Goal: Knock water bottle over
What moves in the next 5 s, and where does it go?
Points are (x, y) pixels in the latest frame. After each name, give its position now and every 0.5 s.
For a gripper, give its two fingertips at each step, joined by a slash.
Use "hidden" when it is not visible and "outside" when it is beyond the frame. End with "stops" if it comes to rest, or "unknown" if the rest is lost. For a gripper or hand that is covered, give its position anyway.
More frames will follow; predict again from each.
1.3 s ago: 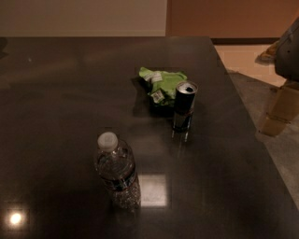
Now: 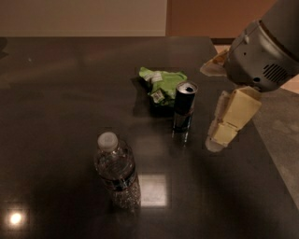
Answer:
clear plastic water bottle: (120, 174) (120, 174) (120, 174) (120, 174) (120, 174) (120, 174) (119, 175) (121, 168) (135, 139) (153, 132) (165, 140)
robot gripper: (201, 70)/(212, 149) (176, 84)/(189, 169) (152, 97)/(166, 189) (130, 109)/(146, 206) (117, 115)/(134, 216) (106, 127)/(121, 220) (105, 140)/(111, 208) (110, 142)/(108, 186) (122, 118)/(121, 154) (137, 116)/(142, 150) (148, 129)/(157, 160)

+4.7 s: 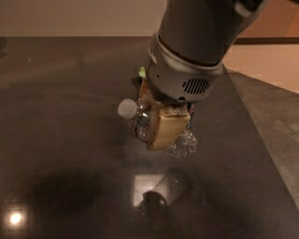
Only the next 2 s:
clear plastic water bottle: (159, 130) (168, 145) (172, 154) (172, 156) (171, 156)
robot gripper: (142, 116)/(149, 148) (151, 135)/(161, 165) (157, 148)/(166, 176) (158, 152)/(167, 179) (157, 154)/(167, 182)

